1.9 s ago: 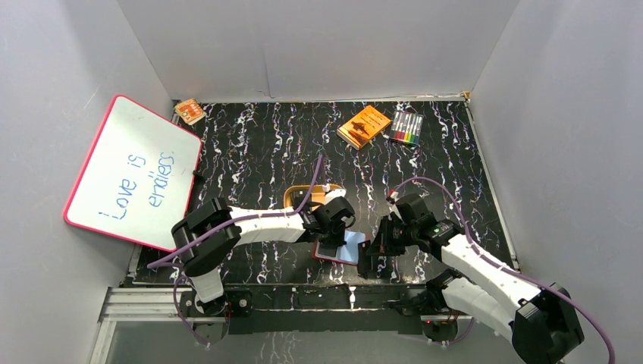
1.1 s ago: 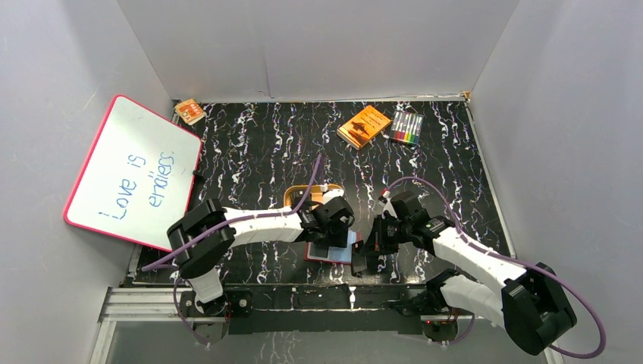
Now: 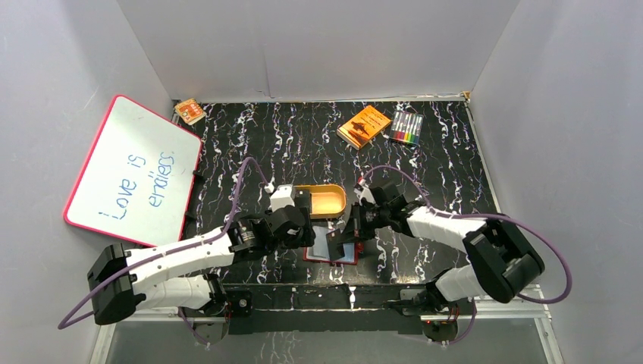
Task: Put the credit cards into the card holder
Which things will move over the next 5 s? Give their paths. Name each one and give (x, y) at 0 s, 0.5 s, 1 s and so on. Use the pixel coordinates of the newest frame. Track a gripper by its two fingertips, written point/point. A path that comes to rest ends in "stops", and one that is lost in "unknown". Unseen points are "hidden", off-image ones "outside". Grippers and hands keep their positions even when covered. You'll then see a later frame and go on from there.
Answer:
robot's left gripper: (293, 235)/(314, 234) (293, 236)/(314, 235) (283, 241)/(301, 238) (282, 245)/(299, 242) (288, 244)/(302, 241) (295, 245)/(306, 242) (299, 246)/(306, 244) (300, 247)/(305, 245) (300, 247)/(304, 246) stops
robot's right gripper: (338, 241)/(338, 241) (333, 235)/(333, 235) (343, 243)/(343, 243) (339, 243)/(339, 243) (336, 241)/(336, 241) (338, 242)/(338, 242) (337, 239)/(337, 239) (333, 241)/(333, 241) (328, 241)/(329, 242) (323, 243)/(328, 246) (317, 243)/(323, 246)

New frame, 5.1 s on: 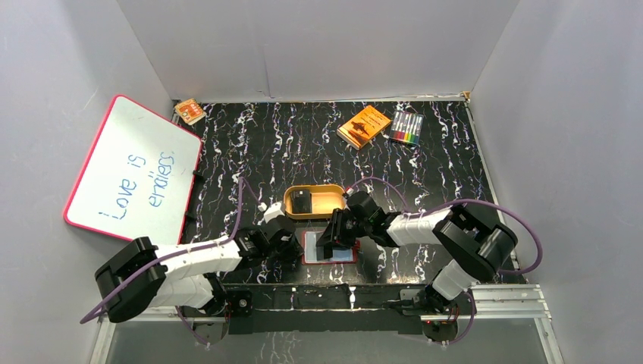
red card holder: (330, 247) (334, 247) (338, 247) (345, 244) (355, 242) (355, 242) (354, 242) (351, 242) stops
black credit card: (325, 246) (330, 246) (334, 245) (342, 242) (351, 240) (351, 240) (350, 240) (347, 240) (344, 240) (341, 239) (335, 239)
robot's left gripper: (300, 251)/(303, 250) (300, 252)/(302, 251) (299, 244)/(301, 244) (299, 244)/(301, 243) (299, 244)/(301, 243) (303, 241)/(305, 241) (302, 246)/(305, 245) (307, 247)/(309, 246) (314, 246)/(316, 246) stops
robot's right gripper: (317, 243)/(323, 246) (324, 243)/(333, 246) (325, 243)/(333, 246) (325, 237)/(344, 242) (332, 230)/(355, 232) (340, 231)/(360, 233) (359, 235)/(363, 236) (362, 239)/(362, 239) (356, 240)/(356, 240) (350, 241)/(350, 241) (345, 240)/(345, 240)

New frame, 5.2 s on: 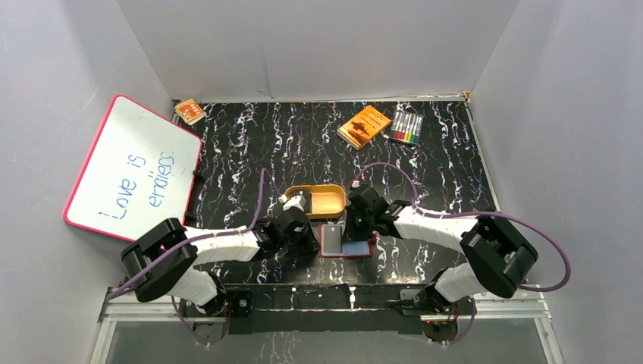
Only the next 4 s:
robot's left gripper: (317, 246)/(319, 245) (313, 244)/(315, 243) (277, 221)/(293, 217) (259, 226)/(276, 221) (258, 228)/(276, 223) stops
robot's right gripper: (343, 240)/(343, 240) (346, 237)/(347, 237) (325, 203)/(342, 201) (307, 194)/(322, 196) (305, 197)/(315, 199) (305, 202)/(312, 203) stops

